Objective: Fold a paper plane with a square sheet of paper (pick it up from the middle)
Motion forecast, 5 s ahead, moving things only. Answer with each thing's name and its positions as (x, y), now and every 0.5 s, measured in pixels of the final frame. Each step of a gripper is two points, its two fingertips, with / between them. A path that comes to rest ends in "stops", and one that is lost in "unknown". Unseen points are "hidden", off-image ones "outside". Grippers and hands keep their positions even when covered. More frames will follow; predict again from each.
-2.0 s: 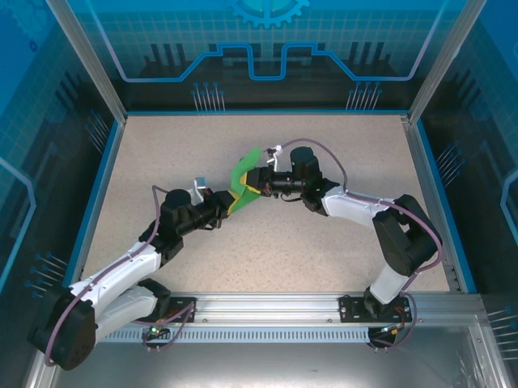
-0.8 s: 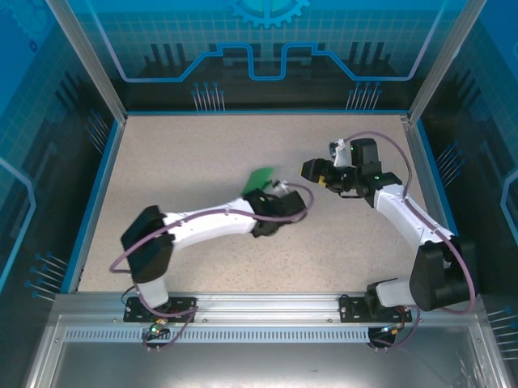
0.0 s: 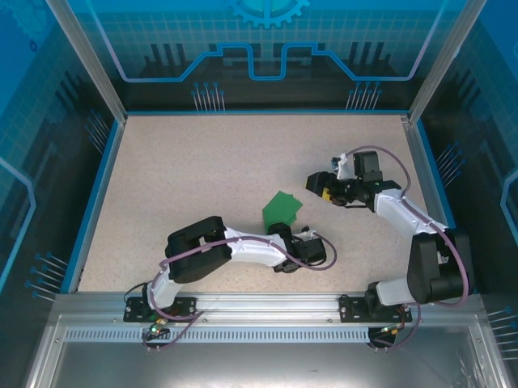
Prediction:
robot's left gripper: (275, 227)/(276, 234) (273, 222)/(287, 243) (228, 216)/(248, 220) (234, 216)/(253, 214) (244, 218)/(259, 214) (253, 220)/(266, 217) (260, 217)/(272, 213) (264, 213)/(273, 210) (266, 213)/(274, 211) (268, 218)/(272, 217) (270, 220)/(272, 220)
robot's right gripper: (305, 186)/(318, 194) (291, 199)/(302, 205) (269, 224)/(276, 225) (274, 227)/(279, 227) (279, 230)/(280, 230) stops

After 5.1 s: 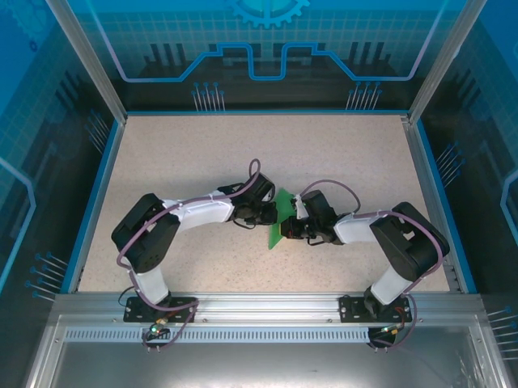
robot's left gripper: (272, 220)/(274, 220) (271, 219)/(273, 220) (271, 221)/(274, 222) (274, 224)/(278, 225) (274, 226)/(277, 226) (275, 228)/(275, 228) (277, 231)/(277, 231) (277, 230)/(277, 230) stops

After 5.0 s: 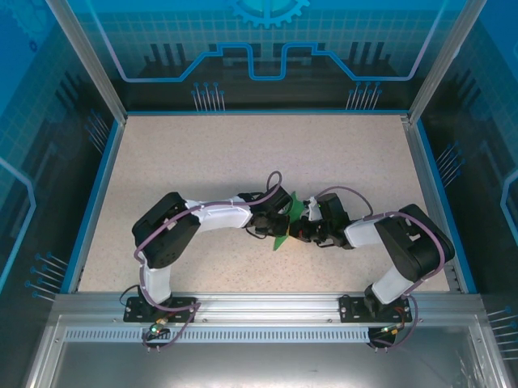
robot's left gripper: (281, 231)/(281, 232) (280, 230)/(281, 231) (280, 230)/(281, 230) (280, 230)/(282, 231) (278, 230)/(283, 231) (273, 236)/(279, 238) (270, 240)/(273, 241) (270, 240)/(271, 241) (268, 239)/(272, 241) (272, 236)/(277, 240) (275, 227)/(275, 227)
robot's right gripper: (287, 232)/(287, 232) (289, 232)/(289, 232) (289, 218)/(293, 220) (286, 216)/(290, 218) (291, 220)/(291, 220) (291, 220)/(291, 220) (291, 220)/(291, 220) (291, 219)/(291, 219) (292, 222)/(292, 222) stops

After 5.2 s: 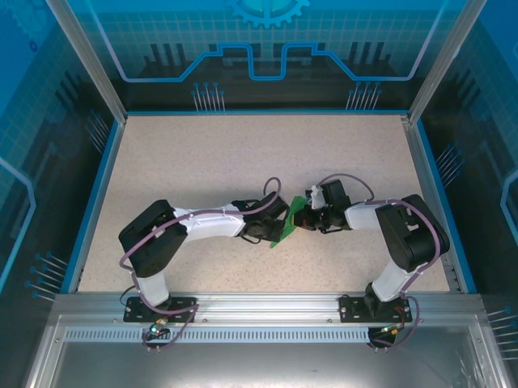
robot's left gripper: (274, 233)/(275, 233) (276, 237)/(276, 237) (277, 239)/(277, 239) (281, 237)/(281, 237) (282, 236)/(282, 237) (283, 236)/(283, 236) (283, 236)/(283, 236) (283, 237)/(283, 237) (285, 242)/(285, 242) (286, 242)/(286, 242) (284, 236)/(284, 236)

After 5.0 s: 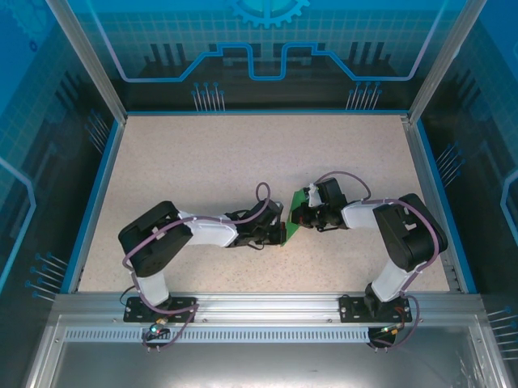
robot's right gripper: (292, 220)/(292, 220) (294, 221)/(295, 221) (290, 219)/(292, 220) (287, 224)/(289, 225) (289, 219)/(290, 220) (296, 199)/(297, 200) (302, 195)/(303, 195) (286, 204)/(287, 205) (285, 216)/(286, 216) (297, 196)/(297, 197) (302, 186)/(303, 187)

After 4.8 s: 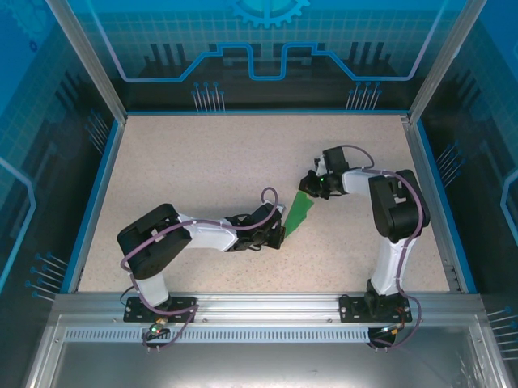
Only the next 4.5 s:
robot's left gripper: (280, 237)/(280, 237) (277, 236)/(280, 237) (281, 217)/(294, 223) (282, 222)/(286, 225) (279, 217)/(279, 217) stops
robot's right gripper: (300, 189)/(301, 189) (303, 177)/(306, 179) (309, 202)/(317, 206) (312, 218)/(320, 223) (299, 220)/(307, 226) (286, 218)/(295, 227) (285, 217)/(297, 227) (283, 212)/(294, 222) (289, 217)/(301, 226) (284, 210)/(296, 219)

